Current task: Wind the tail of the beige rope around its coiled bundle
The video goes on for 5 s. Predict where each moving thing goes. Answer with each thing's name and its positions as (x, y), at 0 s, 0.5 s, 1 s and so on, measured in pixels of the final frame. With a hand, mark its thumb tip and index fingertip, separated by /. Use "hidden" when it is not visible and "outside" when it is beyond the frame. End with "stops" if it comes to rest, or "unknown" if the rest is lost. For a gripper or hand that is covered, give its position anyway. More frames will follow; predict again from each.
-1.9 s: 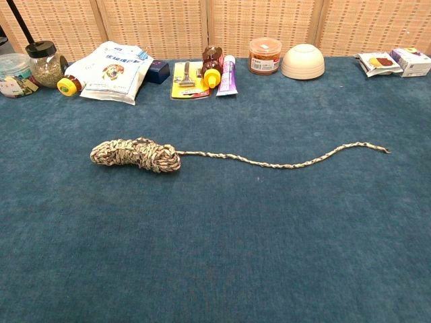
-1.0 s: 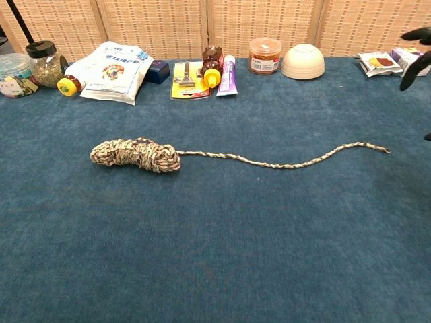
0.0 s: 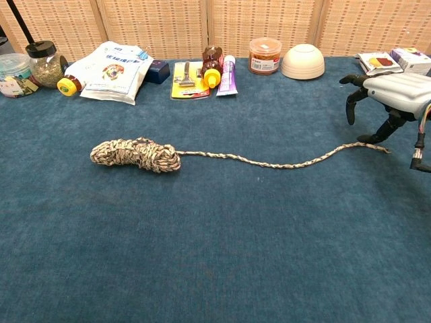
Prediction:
beige coiled rope: (176, 155) (176, 155) (176, 155) (176, 155) (176, 155) (176, 155) (178, 154) (179, 152) (181, 150) stops
left robot hand: outside outside outside outside outside outside outside outside (106, 163)/(144, 104) (127, 162)/(160, 120) (132, 159)/(155, 134)
right robot hand: (358, 139)/(351, 124) (357, 145)/(351, 134) (356, 146)/(351, 137) (353, 147)/(350, 141) (352, 148)/(351, 144) (352, 146)/(350, 142) (363, 131)/(361, 127) (382, 123)/(380, 119) (397, 119)/(395, 114) (401, 118)/(399, 113) (402, 118)/(400, 113)

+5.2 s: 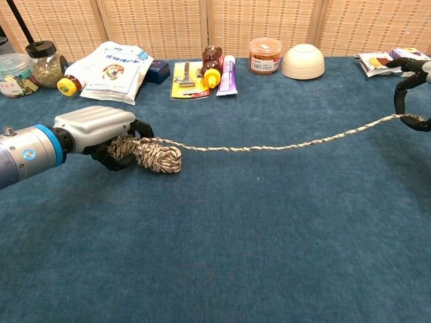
beige coiled rope: (185, 149) (187, 134) (194, 98) (226, 95) (244, 105) (252, 110) (257, 116) (263, 127) (263, 137) (262, 138) (262, 122)
left robot hand: (133, 157)/(150, 140) (138, 139)/(152, 121) (153, 92)/(166, 71) (196, 85)/(207, 65) (218, 101)/(230, 82) (233, 118)/(246, 99) (242, 135)/(258, 115) (249, 145)/(266, 127) (247, 149)/(265, 133) (244, 148)/(265, 131) (241, 130)/(265, 107)
right robot hand: (402, 118)/(400, 114) (403, 117)/(401, 113) (394, 129)/(391, 125) (383, 131)/(380, 127) (341, 103)/(336, 97) (286, 43)/(281, 38) (253, 3)/(250, 0) (247, 0)/(243, 0) (252, 0)/(248, 0) (267, 0)/(264, 0) (283, 14)/(283, 11)

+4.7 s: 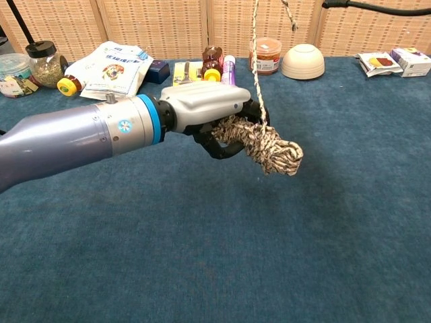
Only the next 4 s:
beige coiled rope: (261, 135) (263, 114) (271, 71) (282, 57) (273, 48) (269, 37) (268, 33) (271, 26) (268, 25)
left robot hand: (242, 144)/(265, 127) (240, 121)/(265, 94) (255, 81)/(276, 51) (268, 58)/(286, 30) (255, 47)/(269, 21) (248, 35)/(262, 9) (248, 31)/(262, 5) (252, 26)/(266, 1) (250, 25)/(264, 0)
right robot hand: (274, 0)/(272, 0) (288, 23)/(290, 18) (307, 54)/(306, 49) (305, 96)/(306, 91) (313, 119)/(313, 114) (335, 127)/(335, 123) (349, 130)/(349, 125) stops

